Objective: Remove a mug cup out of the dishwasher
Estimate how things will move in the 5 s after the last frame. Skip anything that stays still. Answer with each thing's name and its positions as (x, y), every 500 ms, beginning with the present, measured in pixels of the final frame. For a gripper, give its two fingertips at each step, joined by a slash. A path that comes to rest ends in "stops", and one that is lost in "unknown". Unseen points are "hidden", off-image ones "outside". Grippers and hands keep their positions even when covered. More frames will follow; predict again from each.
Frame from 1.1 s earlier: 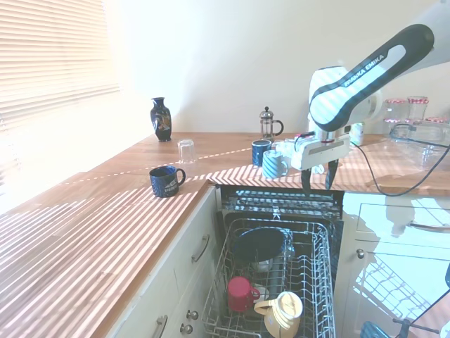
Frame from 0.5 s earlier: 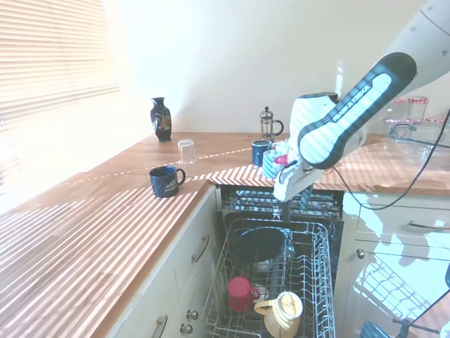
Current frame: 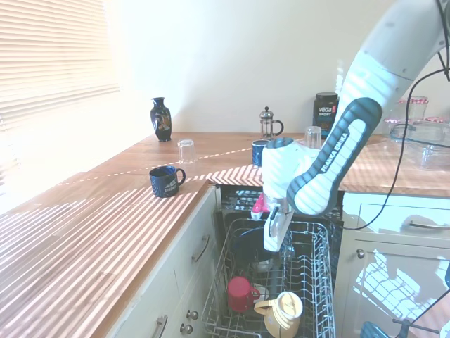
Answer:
yellow mug: (281, 315) (281, 315) (281, 315) (281, 316) (283, 316) (286, 314) (289, 313) (287, 309) (272, 289) (269, 250) (273, 217)
gripper: (285, 246)/(278, 264) (271, 278)/(268, 300) (272, 299)/(270, 323) (269, 304)/(268, 327) (270, 301)/(271, 324) (272, 306)/(272, 317) (274, 307)/(274, 311) (271, 306)/(271, 309) (255, 283)/(254, 285) (253, 242)/(253, 244) (258, 211)/(258, 213)

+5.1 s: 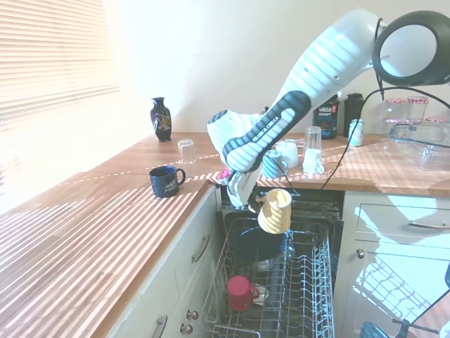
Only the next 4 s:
yellow mug: (274, 211) (292, 186) (314, 170) (325, 163) (333, 158) (336, 155) stops
gripper: (260, 205)/(259, 207) (279, 176)/(278, 178) (302, 161)/(301, 162) (321, 155)/(320, 157) (327, 152)/(326, 153) (321, 155)/(320, 156) (322, 153)/(321, 154) (323, 150)/(318, 154) (327, 124)/(316, 132)

